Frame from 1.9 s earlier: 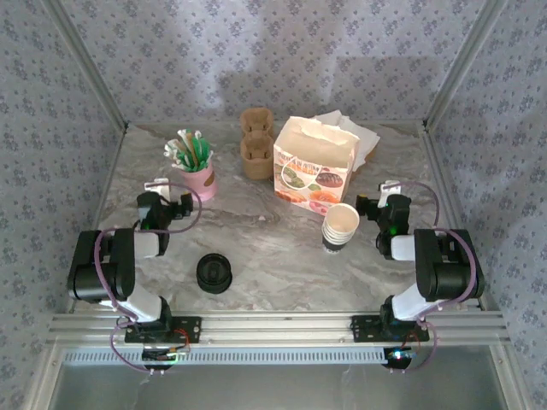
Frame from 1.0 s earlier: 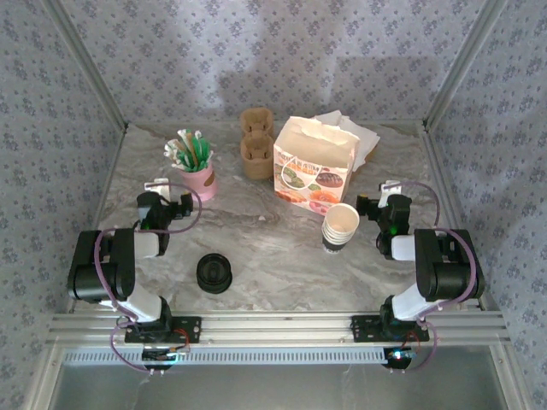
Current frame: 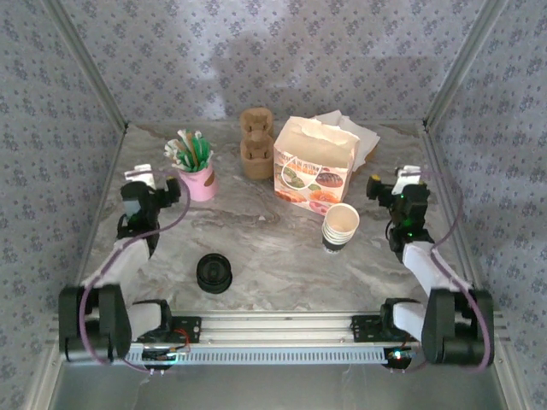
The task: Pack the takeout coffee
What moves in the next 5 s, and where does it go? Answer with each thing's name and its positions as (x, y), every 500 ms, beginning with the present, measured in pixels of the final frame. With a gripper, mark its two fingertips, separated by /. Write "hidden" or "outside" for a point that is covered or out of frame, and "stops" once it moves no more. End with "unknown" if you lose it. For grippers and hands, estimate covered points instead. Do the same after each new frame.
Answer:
robot's left gripper: (137, 185)/(169, 178) (89, 207)/(119, 183) (119, 223)/(139, 196) (140, 207)/(168, 183) (179, 186)/(215, 179) (180, 185)/(216, 177) (182, 189)/(218, 182) (183, 192)/(218, 183) (174, 192)/(210, 180) (174, 192)/(210, 180) (183, 190)/(218, 178)
robot's right gripper: (377, 177)/(409, 181) (417, 151)/(438, 173) (407, 161)/(414, 187) (364, 144)/(391, 156) (309, 166)/(339, 155) (302, 165)/(328, 153) (298, 174)/(316, 164) (294, 172)/(298, 169) (281, 172)/(285, 170) (279, 172)/(301, 161) (288, 177)/(306, 167)

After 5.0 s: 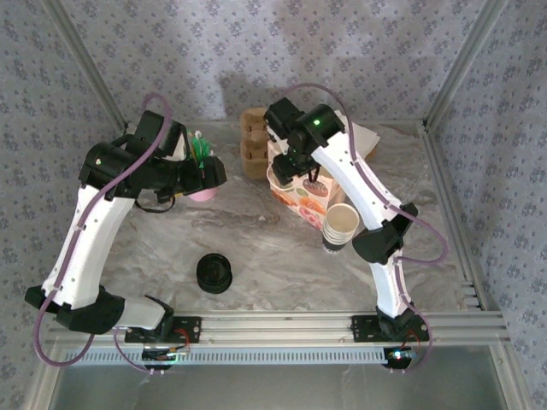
printed paper bag: (312, 173) (305, 188) (291, 196) (290, 201) (289, 203) (289, 203) (287, 203) (280, 204) (273, 204) (264, 212) (259, 218)
robot's left gripper: (183, 190)/(218, 178) (183, 192)/(218, 180) (181, 194)/(216, 181) (181, 193)/(216, 181) (190, 188)/(224, 176) (202, 186)/(235, 171) (213, 181)/(244, 162) (217, 184)/(248, 165) (200, 177)/(230, 158) (174, 177)/(206, 160) (177, 183)/(208, 166)
robot's right gripper: (287, 176)/(306, 166) (283, 174)/(284, 174) (265, 190)/(265, 190) (252, 193)/(267, 191) (285, 161)/(303, 160) (315, 151)/(340, 153) (301, 159)/(325, 160) (296, 169)/(306, 168) (296, 173)/(297, 173) (281, 177)/(282, 177) (280, 189)/(281, 189)

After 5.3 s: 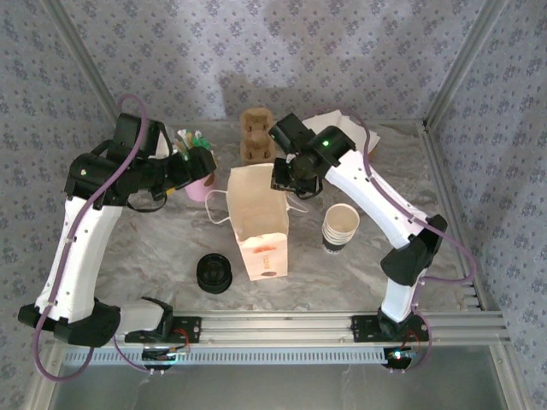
printed paper bag: (260, 220) (261, 220) (261, 220) (261, 220) (255, 207) (247, 191) (243, 186) (232, 187) stops
robot's left gripper: (177, 183)/(208, 167) (182, 192)/(211, 178) (206, 209)/(233, 203) (221, 200)/(233, 196) (216, 181)/(216, 181) (210, 170)/(210, 170) (206, 159)/(207, 159) (193, 151)/(215, 143) (174, 146)/(205, 136) (207, 178)/(237, 180) (214, 178)/(243, 181)
robot's right gripper: (279, 186)/(288, 189) (276, 178)/(296, 181) (293, 165)/(315, 170) (296, 173)/(318, 178) (301, 171)/(323, 177) (303, 172)/(326, 178) (305, 172)/(328, 178) (327, 173)/(351, 181) (352, 207)/(374, 214) (353, 216)/(365, 221) (354, 220)/(361, 222)

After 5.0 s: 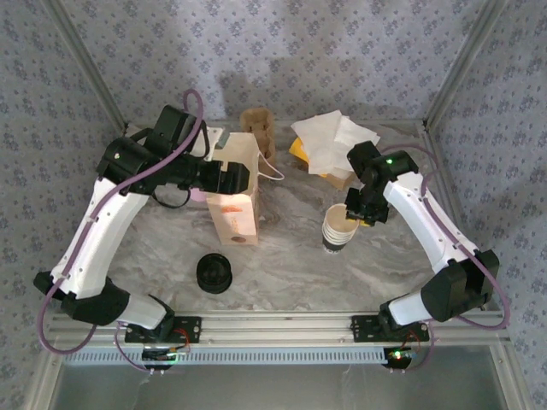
single paper cup: (341, 225) (340, 225) (345, 226) (354, 227) (360, 226) (363, 225) (363, 225) stops
stack of paper cups: (338, 231) (339, 232) (344, 235) (352, 236) (357, 235) (359, 234) stops
robot's left gripper: (214, 178)/(243, 181) (221, 180)/(251, 183) (250, 181)/(279, 184) (284, 188)/(312, 190) (302, 206)/(326, 206) (321, 218)/(343, 214) (329, 226)/(349, 219) (332, 227)/(351, 219) (335, 227)/(353, 216) stops
robot's right gripper: (354, 220)/(361, 222) (358, 221)/(358, 221) (364, 223)/(364, 223) (373, 229)/(373, 229) (377, 228)/(377, 228) stops

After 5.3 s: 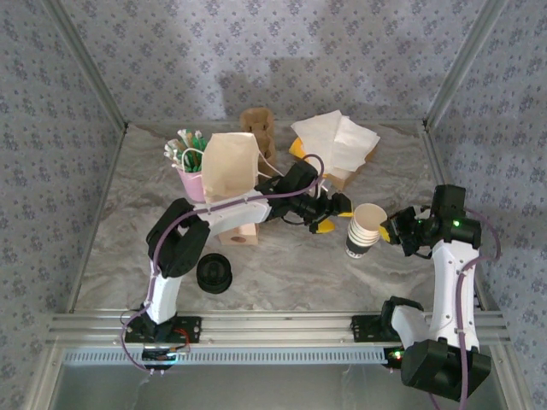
single paper cup: (368, 224) (367, 223) (367, 221) (368, 218) (372, 210) (377, 197) (373, 179) (334, 210) (295, 266) (297, 265) (307, 266)
robot's left gripper: (334, 227)/(352, 214) (335, 229)/(352, 217) (334, 231)/(351, 219) (333, 229)/(352, 218) (335, 224)/(354, 213) (332, 212)/(356, 202) (323, 155)/(350, 144) (190, 126)/(224, 118) (158, 199)/(193, 191) (163, 210)/(197, 201) (157, 240)/(189, 232)
robot's right gripper: (381, 229)/(381, 229) (381, 228)/(381, 228) (381, 221)/(381, 222) (382, 220)/(382, 221) (383, 221)/(383, 221) (390, 210)/(390, 210) (404, 178)/(404, 179) (338, 226)/(338, 226) (309, 270)/(310, 270) (313, 265)/(315, 266) (314, 247)/(325, 251)

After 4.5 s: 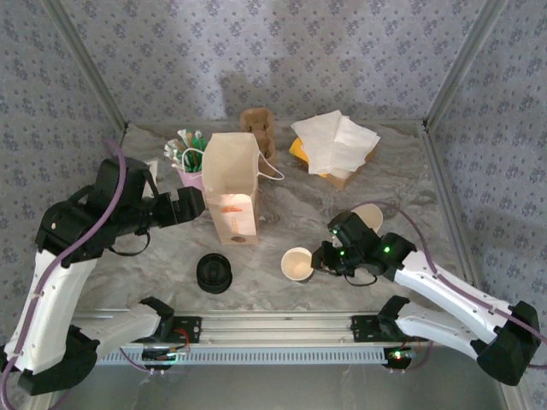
printed paper bag: (232, 187) (232, 187) (232, 187) (232, 187) (232, 187) (232, 187) (231, 185) (231, 185) (231, 185) (231, 185) (244, 191)
robot's left gripper: (163, 210)/(197, 201) (157, 241)/(189, 233) (146, 268)/(180, 254) (132, 268)/(164, 247) (142, 264)/(174, 245) (143, 266)/(175, 246) (146, 266)/(178, 246) (140, 251)/(173, 232) (134, 229)/(170, 214) (139, 229)/(175, 215) (143, 229)/(178, 215)
robot's right gripper: (313, 265)/(315, 266) (314, 247)/(325, 250) (247, 255)/(266, 252) (230, 269)/(252, 267) (226, 272)/(243, 273) (223, 271)/(237, 273) (221, 263)/(236, 265) (225, 240)/(246, 240) (261, 163)/(283, 167) (255, 167)/(268, 169) (268, 168)/(268, 168)

